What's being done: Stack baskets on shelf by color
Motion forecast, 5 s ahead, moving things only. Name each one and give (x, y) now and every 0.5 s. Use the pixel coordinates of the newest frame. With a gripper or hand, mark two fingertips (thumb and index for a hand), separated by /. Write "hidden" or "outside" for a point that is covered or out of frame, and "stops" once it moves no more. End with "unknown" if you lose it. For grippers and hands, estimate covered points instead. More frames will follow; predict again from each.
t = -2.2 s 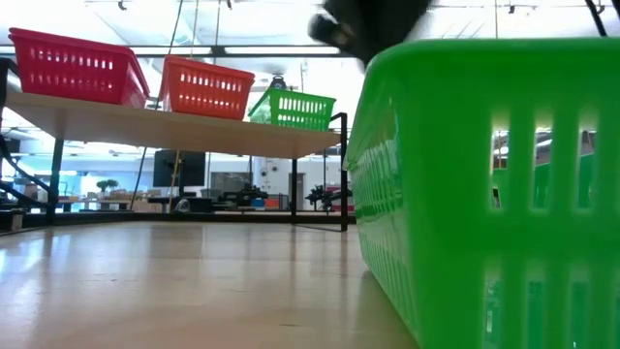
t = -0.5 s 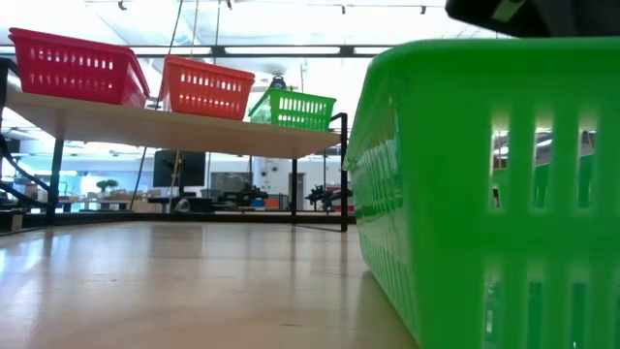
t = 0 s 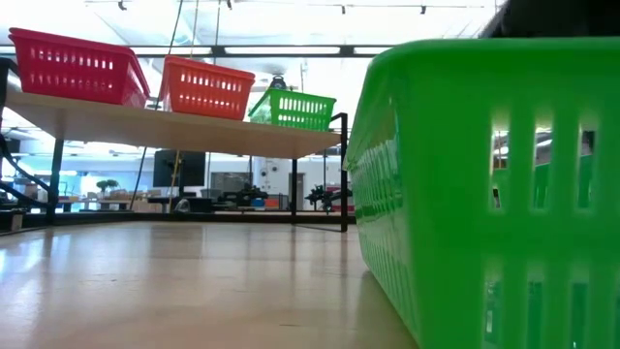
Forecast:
green plastic basket: (528, 204) (460, 211) (384, 211) (339, 87) (307, 23) (295, 52) (292, 74) (293, 80) (293, 96) stops
right gripper: (618, 233)/(615, 211) (513, 234)/(475, 213) (429, 238)/(417, 219) outside outside outside (311, 78)/(309, 75) (314, 82)/(311, 79) (315, 82)/(308, 78) (321, 65)/(318, 61) (425, 39)/(419, 35)

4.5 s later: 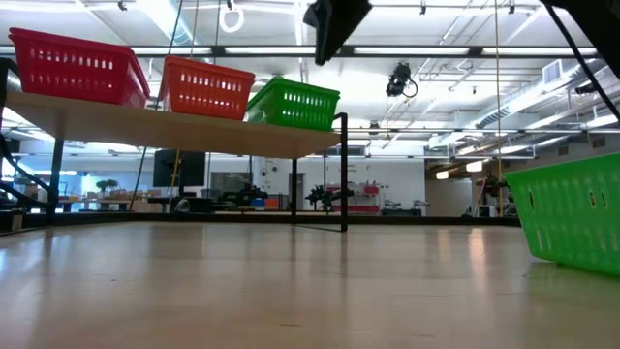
red plastic basket: hidden hidden hidden hidden hidden hidden hidden hidden hidden (19, 2) (108, 0)
right gripper: (321, 65)/(318, 61) (425, 39)/(419, 35) (513, 31)/(506, 27) (542, 94)/(530, 86) (570, 158)/(554, 146) (593, 208)/(574, 194) (593, 208)/(575, 195) (594, 208)/(577, 196) (594, 208)/(577, 196) (594, 208)/(577, 196) (585, 189)/(570, 181)

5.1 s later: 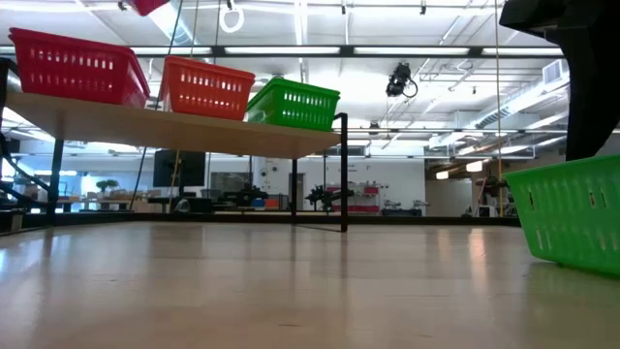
green plastic basket: (586, 213) (586, 213) (586, 213) (586, 213) (586, 213) (586, 213) (586, 213) (586, 213) (586, 213) (537, 164) (476, 102)
red plastic basket: (131, 0) (119, 10) (107, 19) (95, 29) (84, 43) (79, 54) stops
right gripper: (583, 184)/(569, 177) (583, 184)/(569, 177) (583, 184)/(569, 177) (583, 184)/(569, 177) (583, 184)/(569, 177) (582, 161)/(570, 155) outside outside outside outside outside
left gripper: outside outside outside (88, 25)/(92, 21) (89, 21)/(95, 16) (105, 17)/(114, 12) outside outside outside outside outside

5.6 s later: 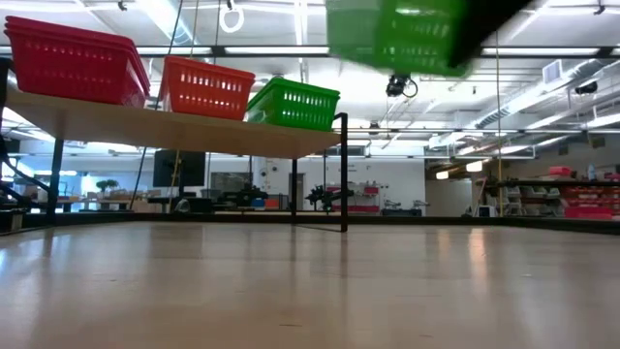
green plastic basket: (402, 27) (340, 8) (310, 15) (303, 39) (296, 61) (294, 70) (294, 85) (294, 97) stops
right gripper: (452, 66)/(445, 56) (371, 25)/(366, 19) (333, 27)/(329, 22) (324, 57)/(321, 52) (317, 81)/(315, 77) (321, 83)/(318, 79) (324, 84)/(318, 78) (334, 72)/(330, 68) (420, 61)/(415, 56) outside outside
human hand on the left: outside outside outside outside (225, 217)/(221, 226) (291, 218)/(287, 228) (349, 223)/(344, 232) (433, 217)/(429, 228) (597, 195)/(597, 208) outside outside
human hand on the right: outside (95, 173)/(93, 179) (138, 174)/(137, 181) (211, 176)/(209, 185) (279, 178)/(278, 187) (333, 175)/(332, 184) (390, 179)/(389, 187) (480, 175)/(480, 184) outside outside outside

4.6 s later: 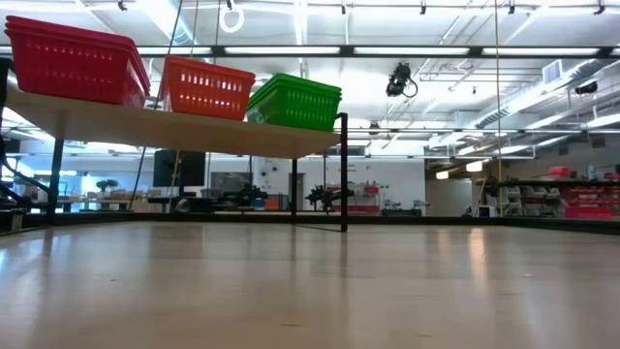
orange plastic basket: hidden hidden hidden hidden hidden hidden hidden hidden (545, 179) (389, 156) (332, 201)
right gripper: outside outside outside outside outside outside outside outside (563, 193)/(550, 180) (348, 128)/(345, 117) (325, 106)/(326, 75)

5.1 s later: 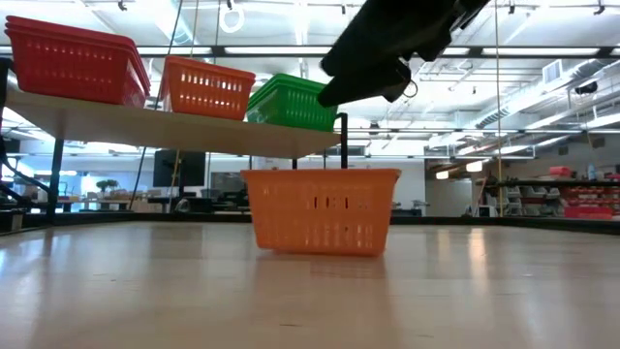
orange plastic basket: (321, 210) (321, 210) (321, 210) (321, 210) (318, 210) (318, 210) (335, 191) (355, 127) (361, 51) (349, 2) (268, 0)
left gripper: outside outside (344, 85)/(345, 72) (323, 164)/(326, 156) (321, 204)/(328, 196) (314, 216)/(319, 207) (327, 199)/(331, 191) (353, 131)/(355, 124) (370, 64)/(372, 57) outside outside

